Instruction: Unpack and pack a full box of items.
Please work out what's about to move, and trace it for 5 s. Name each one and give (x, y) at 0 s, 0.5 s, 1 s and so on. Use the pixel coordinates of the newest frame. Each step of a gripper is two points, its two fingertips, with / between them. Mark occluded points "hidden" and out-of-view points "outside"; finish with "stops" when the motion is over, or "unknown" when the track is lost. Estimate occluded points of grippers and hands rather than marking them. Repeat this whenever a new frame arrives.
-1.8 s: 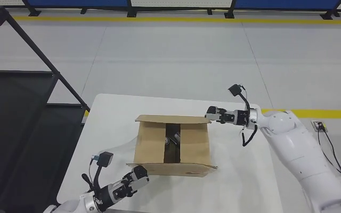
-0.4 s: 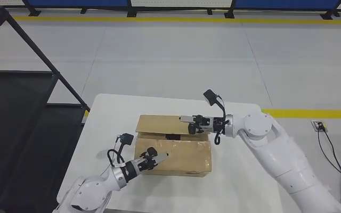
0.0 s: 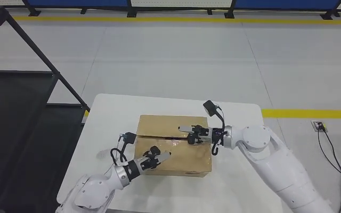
clear tape strip: (116, 149) (116, 149) (116, 149) (116, 149) (114, 146) (99, 134) (102, 124) (128, 129) (154, 135) (170, 138) (170, 139)
robot's left gripper: (158, 151)/(170, 154) (127, 144)/(129, 139) (122, 150)/(123, 140) (126, 162)/(123, 146) (124, 147)/(116, 130) (108, 132)/(99, 121) (111, 124)/(107, 116) (128, 120)/(134, 115) (144, 122)/(157, 120) (155, 126)/(172, 127) (131, 122)/(131, 121)
robot's right gripper: (179, 127)/(189, 137) (185, 130)/(191, 140) (185, 130)/(192, 140) (185, 130)/(192, 140) (185, 130)/(192, 140) (185, 130)/(192, 140) (188, 129)/(193, 139) (198, 125)/(198, 135) (209, 126)/(205, 135) (213, 127)/(207, 136) (210, 126)/(202, 131)

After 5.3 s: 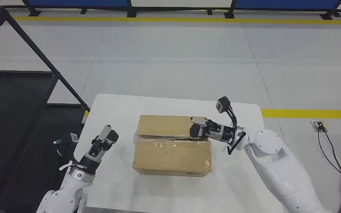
robot's left gripper: (113, 132)/(108, 126) (109, 132)/(104, 125) (108, 135)/(101, 127) (102, 139)/(93, 132) (102, 144)/(92, 137) (100, 148)/(91, 140) (105, 146)/(97, 139) (111, 145)/(104, 138) (113, 145)/(107, 138) (116, 144)/(110, 136) (112, 141)/(106, 133)
robot's right gripper: (192, 118)/(191, 130) (186, 126)/(191, 139) (174, 125)/(180, 137) (153, 126)/(162, 138) (131, 125)/(143, 138) (123, 128)/(136, 140) (136, 128)/(147, 140) (153, 128)/(161, 141) (173, 125)/(178, 140) (189, 127)/(193, 142) (212, 127)/(210, 142)

